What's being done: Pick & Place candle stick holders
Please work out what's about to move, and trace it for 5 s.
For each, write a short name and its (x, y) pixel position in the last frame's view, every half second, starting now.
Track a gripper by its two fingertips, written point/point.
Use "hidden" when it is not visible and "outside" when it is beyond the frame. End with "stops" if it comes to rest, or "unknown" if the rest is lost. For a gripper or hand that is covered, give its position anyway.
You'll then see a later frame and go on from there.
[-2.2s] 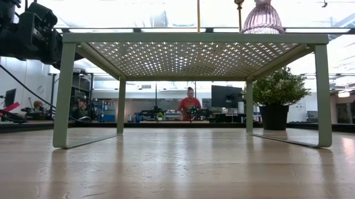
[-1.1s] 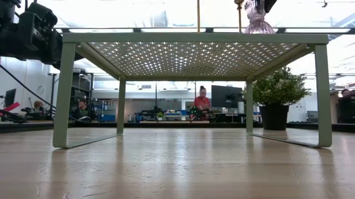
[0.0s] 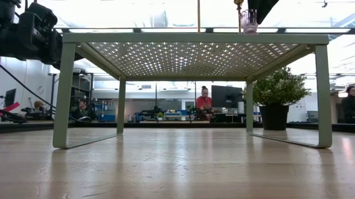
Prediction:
robot's right gripper: (252, 34)/(250, 34) (254, 34)/(250, 35) (258, 34)/(247, 35) (263, 17)/(250, 20) outside outside outside outside outside outside outside

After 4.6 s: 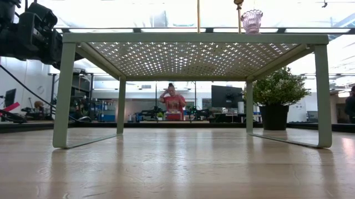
pink ribbed glass candle holder: hidden hidden hidden (326, 1) (272, 4) (217, 10) (213, 22) (214, 28) (212, 32) stops
robot's right gripper: outside outside outside outside outside outside (214, 22)/(213, 23) (212, 28)/(212, 29) (210, 32)/(210, 32) (209, 33)/(208, 33) (210, 34)/(208, 35)

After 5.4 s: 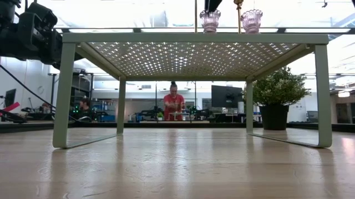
robot's right gripper: (209, 21)/(206, 25) outside outside outside outside outside outside outside outside outside outside

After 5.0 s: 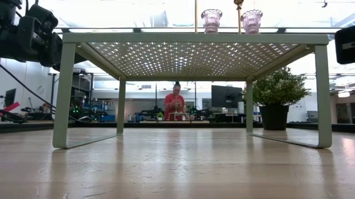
robot's left gripper: (93, 59)/(93, 59) (93, 59)/(93, 59) (94, 56)/(93, 56) (95, 45)/(94, 44) outside outside outside outside outside outside outside

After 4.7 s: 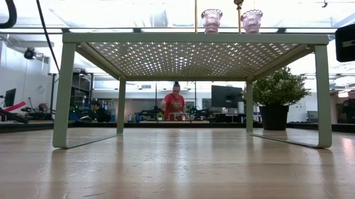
slender brass candlestick: hidden hidden hidden hidden (74, 15) (94, 11) (123, 10) (142, 15) (151, 17) (155, 18) (158, 19)
robot's left gripper: outside outside outside outside outside outside outside outside (149, 1)/(152, 1) (158, 7)/(161, 7) (159, 8)/(162, 8)

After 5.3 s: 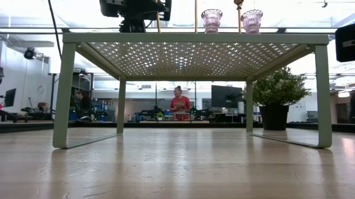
robot's left gripper: (159, 7)/(162, 8) (158, 5)/(161, 5) (158, 5)/(161, 6) (158, 5)/(161, 6) (159, 6)/(161, 7) (160, 9)/(162, 10) (162, 10)/(164, 11) (163, 13)/(166, 14) (160, 13)/(167, 17) (156, 26)/(165, 29) (114, 53)/(125, 56)

